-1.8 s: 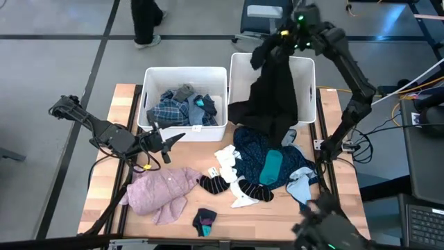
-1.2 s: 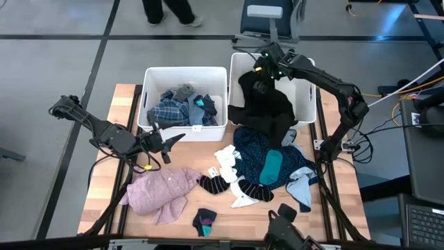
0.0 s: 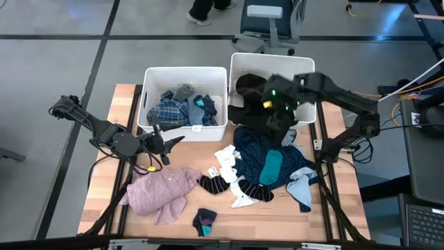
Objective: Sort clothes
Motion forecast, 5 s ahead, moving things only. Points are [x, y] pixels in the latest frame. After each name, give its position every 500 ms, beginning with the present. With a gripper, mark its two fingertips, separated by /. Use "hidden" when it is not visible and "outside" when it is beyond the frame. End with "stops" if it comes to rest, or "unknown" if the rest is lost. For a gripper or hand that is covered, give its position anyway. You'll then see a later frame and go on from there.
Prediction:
black garment: [264, 109] [264, 109] [264, 108] [263, 104] [260, 99] stops
robot's right gripper: [267, 117]/[270, 106] [283, 146]/[287, 136] [275, 148]/[280, 139] [263, 124]/[270, 114] [276, 90]/[284, 82] [254, 115]/[257, 104] [246, 116]/[248, 105] [239, 113]/[241, 103] [248, 97]/[249, 96] [262, 91]/[265, 87] [260, 103]/[267, 92]

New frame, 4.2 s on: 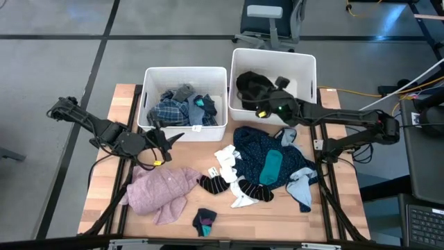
black garment: [261, 94] [261, 96] [261, 97] [261, 99] [260, 111] stops
white plastic basket: [273, 87] [273, 89] [274, 90] [275, 91] [273, 103] stops
robot's left gripper: [181, 123]/[184, 132] [181, 123]/[184, 133] [182, 124]/[185, 134] [182, 124]/[185, 134] [182, 124]/[185, 134] [183, 127]/[185, 137] [189, 139]/[191, 149] [189, 154]/[188, 163] stops
robot's right gripper: [262, 86]/[262, 86] [259, 97]/[265, 89] [262, 104]/[268, 94] [262, 116]/[265, 106] [263, 123]/[265, 113] [267, 111]/[271, 100] [264, 147]/[267, 135] [240, 180]/[242, 167] [229, 183]/[231, 172] [228, 182]/[228, 175] [227, 178]/[227, 177]

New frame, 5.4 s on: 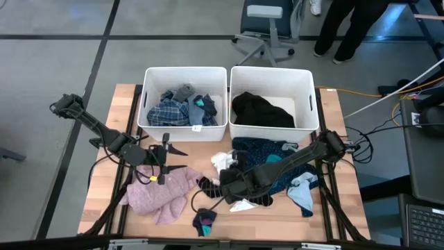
white sock: [221, 165] [228, 151] [240, 123] [251, 95] hidden hidden hidden [264, 112] stops
robot's right gripper: [227, 170]/[227, 169] [231, 154]/[231, 153] [244, 125]/[245, 124] [261, 88]/[262, 87] [260, 88]/[261, 87] [262, 101]/[268, 95] [245, 131]/[252, 119] [242, 169]/[245, 156] [238, 200]/[237, 187] [236, 208]/[234, 199] [239, 209]/[237, 200]

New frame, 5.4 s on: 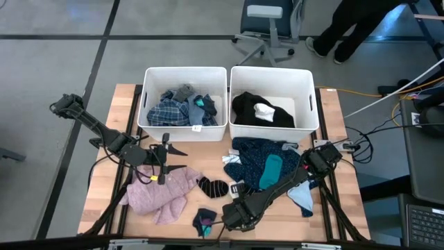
white sock: [239, 195] [235, 192] [231, 186] [233, 163] [247, 127] [260, 97] [263, 100] [264, 104] [266, 106] stops
robot's right gripper: [238, 206]/[237, 205] [233, 198]/[233, 198] [231, 177]/[231, 176] [237, 149]/[237, 148] [255, 104]/[255, 104] [269, 71]/[269, 70] [263, 76]/[264, 76] [267, 91]/[268, 90] [266, 100]/[272, 95] [260, 98]/[270, 90] [248, 112]/[257, 102]

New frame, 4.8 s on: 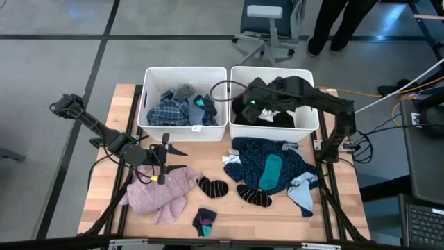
white sock with thin stripes: [232, 158] [232, 158] [232, 158] [232, 158] hidden hidden hidden hidden [228, 148] [234, 137] [246, 120]
robot's right gripper: [252, 104]/[261, 95] [246, 134]/[253, 122] [236, 166]/[240, 153] [225, 164]/[230, 153] [224, 160]/[230, 151] [225, 160]/[230, 153] [227, 163]/[229, 160] [223, 159]/[224, 158] [222, 153]/[222, 151] [225, 141]/[226, 140] [242, 123]/[243, 121]

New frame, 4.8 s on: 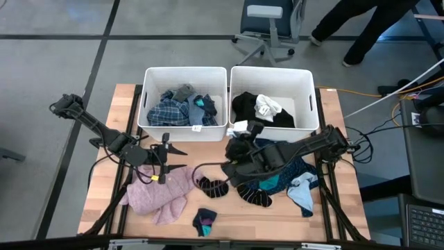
white sock with thin stripes: [237, 131] [258, 104] [264, 103] [264, 105] [266, 107] stops
robot's right gripper: [234, 133]/[234, 132] [254, 104]/[255, 103] [265, 83]/[266, 82] [270, 90]/[271, 89] [266, 98]/[273, 93] [260, 97]/[270, 89] [249, 144]/[257, 132] [257, 167]/[264, 157] [263, 175]/[270, 166] [252, 167]/[259, 159] [255, 167]/[258, 163]

